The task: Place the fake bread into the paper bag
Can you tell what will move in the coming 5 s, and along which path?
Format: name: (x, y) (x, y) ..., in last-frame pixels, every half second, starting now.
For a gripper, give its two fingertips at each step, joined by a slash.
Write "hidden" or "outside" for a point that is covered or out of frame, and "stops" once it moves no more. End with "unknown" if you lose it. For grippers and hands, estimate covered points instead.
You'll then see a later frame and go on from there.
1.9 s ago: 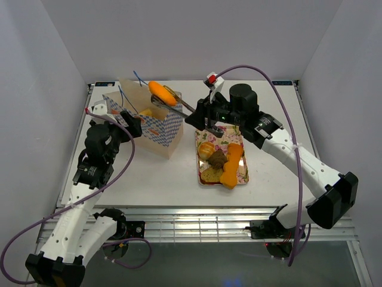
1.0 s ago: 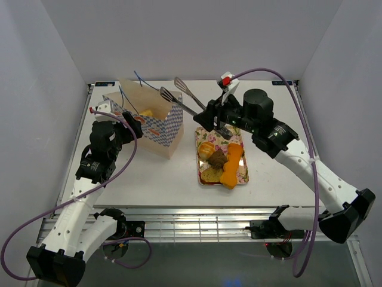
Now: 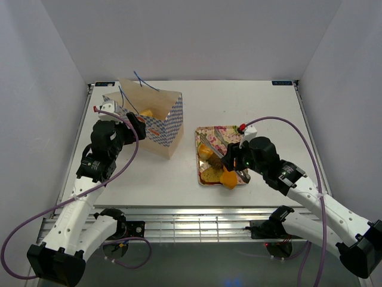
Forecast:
metal tongs: (224, 154) (225, 160) (224, 163) (222, 164) (219, 160) (221, 159) (220, 152) (218, 142) (209, 113) (195, 112) (188, 111)
round golden bun: (206, 150) (206, 150) (206, 150) (206, 150) (206, 150) (206, 149) (204, 143) (200, 129) (183, 96) (168, 98) (160, 99)
robot's right gripper: (221, 159)/(231, 156) (220, 167)/(232, 163) (219, 168)/(230, 164) (218, 167)/(230, 163) (216, 163)/(227, 159) (220, 162)/(224, 161) (219, 155)/(223, 154) (217, 148)/(221, 147) (207, 118)/(212, 116) (194, 118)/(198, 115) (187, 116)/(191, 113)

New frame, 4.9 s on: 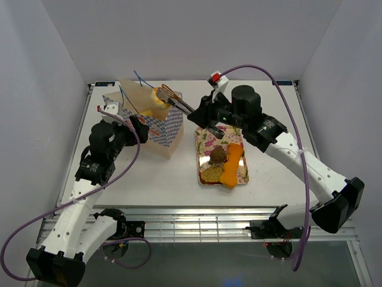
metal tongs: (189, 111) (184, 112) (180, 108) (205, 116) (227, 152) (240, 169) (246, 176) (242, 178) stops
robot's right gripper: (188, 116)/(192, 113) (183, 118)/(188, 114) (179, 115)/(188, 109) (204, 120)/(214, 113) (225, 161)/(235, 157) (236, 172)/(247, 170) (241, 177)/(252, 178) (236, 178)/(248, 181) (236, 179)/(246, 182) stops

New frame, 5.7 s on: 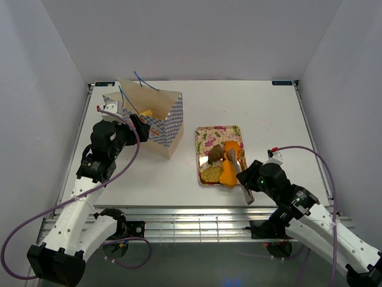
metal tongs: (242, 175) (248, 165) (242, 147) (237, 159) (234, 171) (233, 170) (222, 152) (204, 127) (187, 102) (168, 97) (161, 100)
long braided orange bread: (230, 164) (230, 156) (224, 158) (223, 159) (222, 159) (222, 155) (207, 136) (182, 110) (157, 84) (136, 85) (134, 91)
dark brown croissant: (215, 154) (214, 153) (204, 151) (200, 150) stops
robot's left gripper: (129, 127)/(149, 125) (129, 127)/(149, 125) (129, 128)/(148, 125) (129, 128)/(148, 126) (129, 128)/(148, 126) (130, 128)/(149, 126) (129, 128)/(148, 126) (111, 127)/(131, 121) (105, 129)/(124, 121) (95, 132)/(115, 122) (92, 134)/(111, 122)
robot's right gripper: (237, 175)/(243, 178) (243, 166)/(248, 167) (239, 145)/(245, 146) (230, 160)/(243, 160) (228, 176)/(241, 175) (229, 174)/(237, 174) (233, 158)/(241, 157) (220, 130)/(227, 126) (191, 112)/(197, 105) (170, 104)/(174, 95) (164, 107)/(168, 99)

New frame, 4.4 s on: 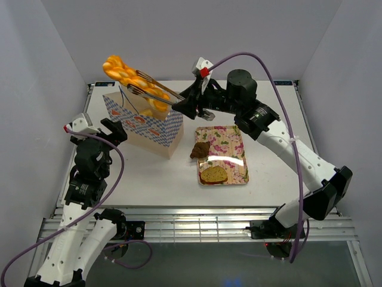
metal tongs: (169, 96) (161, 100) (161, 99) (164, 96) (170, 95) (173, 98) (183, 97) (211, 107) (251, 136) (263, 149) (261, 153)
long braided orange bread: (137, 83) (133, 91) (137, 91) (141, 87) (144, 88) (146, 106) stops
robot's left gripper: (99, 131)/(118, 121) (92, 134)/(111, 122) (92, 133)/(112, 122) (93, 133)/(113, 122) (94, 133)/(113, 122) (94, 133)/(114, 122) (97, 133)/(117, 122) (101, 132)/(121, 123) (106, 131)/(126, 123) stops
robot's right gripper: (172, 105)/(176, 96) (164, 107)/(168, 99) (164, 106)/(169, 98) (168, 105)/(173, 97) (173, 103)/(178, 95) (171, 105)/(177, 96) (174, 102)/(181, 92) (220, 115)/(232, 110) (255, 144)/(268, 146) (257, 149)/(269, 152) (254, 155)/(267, 159)

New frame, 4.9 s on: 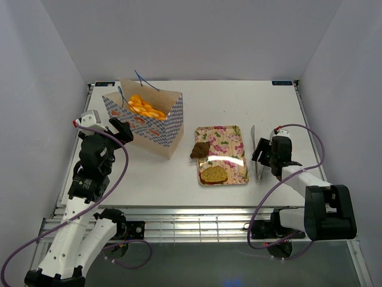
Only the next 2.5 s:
robot's right gripper: (254, 154)/(267, 158) (254, 154)/(268, 158) (254, 154)/(270, 159) (255, 150)/(273, 156) (242, 132)/(259, 131) (241, 130)/(260, 127)

